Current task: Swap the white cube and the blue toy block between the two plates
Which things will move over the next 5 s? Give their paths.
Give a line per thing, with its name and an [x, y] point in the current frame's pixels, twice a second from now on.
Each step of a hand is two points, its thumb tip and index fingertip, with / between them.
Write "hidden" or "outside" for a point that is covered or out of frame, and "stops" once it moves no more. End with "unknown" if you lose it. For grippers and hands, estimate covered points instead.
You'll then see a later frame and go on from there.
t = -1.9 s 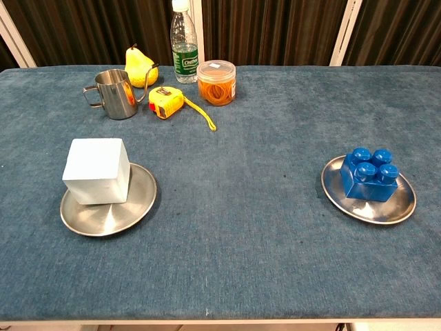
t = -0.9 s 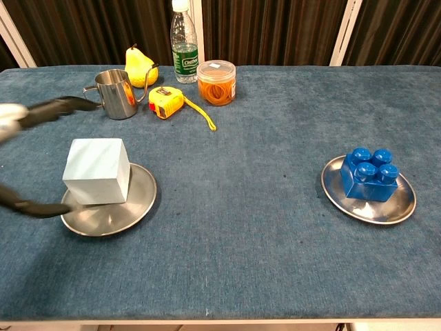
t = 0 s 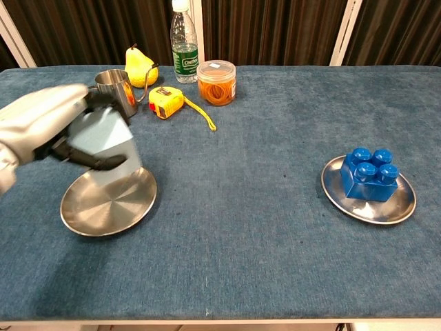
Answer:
white cube: [105, 146] [184, 135] [220, 136] [225, 137] stops
blue toy block: [369, 176] [369, 176] [369, 176] [369, 176] [369, 176] [369, 176] [376, 181] [355, 156] [247, 194] [245, 203] [245, 208]
left robot hand: [125, 158]/[127, 123] [202, 145]/[203, 113] [234, 155]/[240, 87] [175, 159]/[185, 66] [16, 180]/[34, 72] [0, 186]/[10, 79] [0, 188]/[5, 82] outside outside outside outside
right robot hand: outside outside outside outside [422, 194]/[374, 105] [386, 203]/[345, 138] [383, 201]/[358, 156] [360, 181]/[339, 129] [256, 218]/[229, 164] [273, 184]/[232, 108] [265, 149]/[222, 69]

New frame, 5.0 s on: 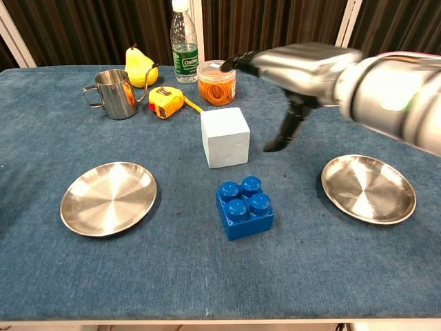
white cube: [225, 137] [225, 137] [236, 127] [341, 140] [374, 168] [372, 170] stops
blue toy block: [245, 208] [245, 208] [245, 208] [245, 208] [245, 208] [245, 208] [245, 208] [245, 208] [245, 206] [233, 187] [163, 160]
left robot hand: outside outside outside outside outside [10, 274]/[64, 148] [110, 273]/[152, 157] [210, 258]/[234, 158] [239, 241]/[252, 160] [233, 216]/[235, 159] [161, 190]/[166, 126]
right robot hand: [265, 149]/[222, 69] [239, 160]/[208, 100] [236, 147]/[217, 95] [343, 160]/[319, 110] [380, 188]/[350, 139] outside outside outside outside outside outside

